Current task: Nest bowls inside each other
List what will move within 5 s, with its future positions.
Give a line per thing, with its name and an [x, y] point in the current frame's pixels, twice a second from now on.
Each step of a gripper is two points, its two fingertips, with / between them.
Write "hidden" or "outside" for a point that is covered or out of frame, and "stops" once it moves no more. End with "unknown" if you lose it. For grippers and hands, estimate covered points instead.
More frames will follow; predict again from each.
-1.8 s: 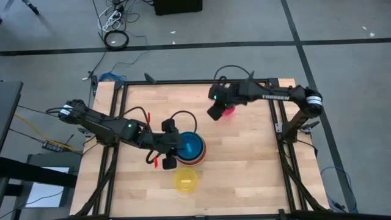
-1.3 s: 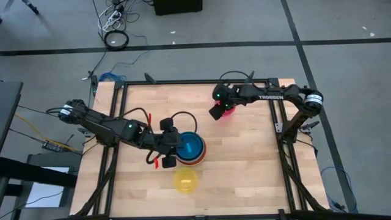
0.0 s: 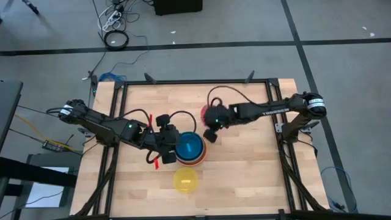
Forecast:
pink translucent bowl: [212, 116] [199, 131] [190, 141] [188, 146] stops
robot's left gripper: [180, 134]/[181, 140] [183, 129]/[185, 135] [184, 127]/[186, 133] [184, 127]/[185, 134] [173, 143]/[174, 150] [173, 157]/[176, 161] [172, 165]/[176, 169] [173, 168]/[176, 172] [177, 171]/[180, 175] [178, 176]/[179, 176] [175, 170]/[175, 170]
robot's right gripper: [206, 125]/[206, 124] [194, 146]/[194, 146] [187, 154]/[187, 153] [186, 155]/[187, 151] [197, 137]/[198, 133] [221, 125]/[223, 122] stops

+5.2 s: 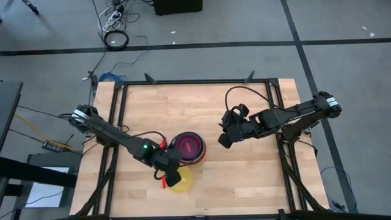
yellow translucent bowl: [180, 179] [186, 154] [188, 144] stops
robot's left gripper: [177, 168]/[177, 168] [182, 137]/[182, 137] [182, 134]/[183, 136] [183, 133]/[186, 137] [187, 107]/[189, 114] [164, 97]/[165, 104] [134, 90]/[135, 96] [141, 102]/[143, 108] [150, 114]/[151, 119] stops
robot's right gripper: [219, 125]/[222, 121] [219, 125]/[222, 121] [220, 125]/[222, 121] [220, 127]/[222, 123] [206, 138]/[206, 133] [247, 115]/[246, 108] [267, 106]/[267, 100] [268, 111]/[267, 106] [255, 120]/[255, 116] [248, 119]/[249, 115] [243, 123]/[243, 119]

